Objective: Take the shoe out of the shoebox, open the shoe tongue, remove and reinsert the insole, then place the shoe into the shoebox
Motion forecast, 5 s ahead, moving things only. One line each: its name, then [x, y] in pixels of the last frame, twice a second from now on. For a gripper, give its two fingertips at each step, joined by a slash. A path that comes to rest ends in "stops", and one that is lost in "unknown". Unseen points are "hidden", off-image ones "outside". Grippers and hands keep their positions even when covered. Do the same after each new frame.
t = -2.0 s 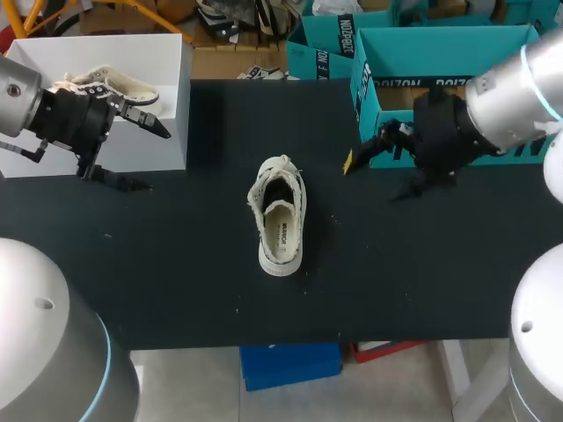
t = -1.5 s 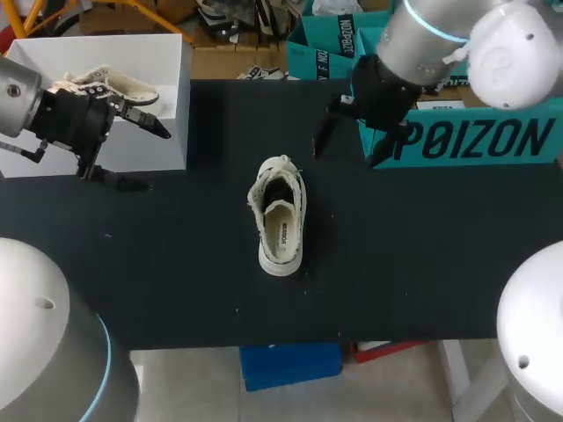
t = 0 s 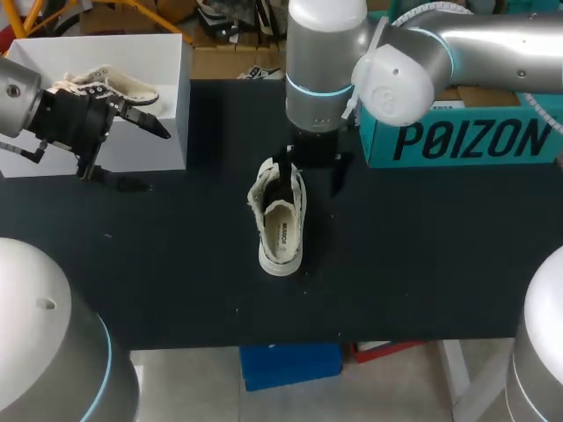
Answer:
black and white canvas sneaker: [279, 215] [279, 215] [280, 215] [282, 215] [283, 215] [281, 202] [281, 152] [306, 111] [321, 105] [345, 95] [396, 82]
robot's right gripper: [291, 195]/[327, 195] [288, 207]/[320, 205] [292, 215]/[317, 214] [303, 218]/[304, 218] [303, 218]/[304, 218] [299, 205]/[300, 205] [298, 141]/[299, 140] [327, 94]/[328, 93] [329, 94]/[329, 93] [353, 81]/[353, 80] [410, 62]/[410, 61]

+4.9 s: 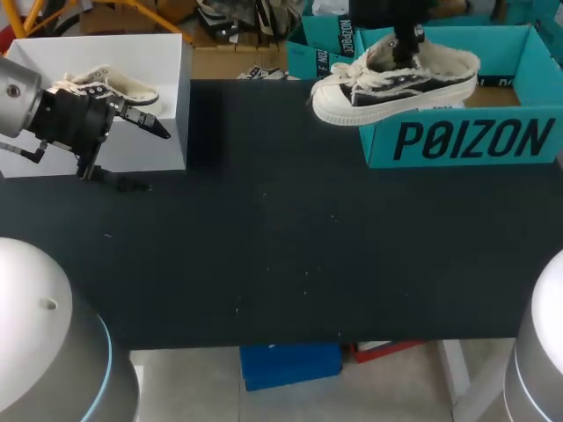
black and white canvas sneaker: [394, 83] [406, 78] [422, 73] [447, 68] [460, 70] [456, 81] [453, 98] [452, 110] [450, 119] stops
robot's right gripper: [401, 66]/[401, 65] [415, 62]/[414, 62] [421, 57]/[421, 56] [453, 52]/[453, 51] [464, 55]/[464, 55] [457, 71]/[457, 70] [453, 92]/[453, 91] [453, 105]/[453, 105] [451, 112]/[451, 112] [459, 112]/[456, 93] [475, 84]/[472, 56]

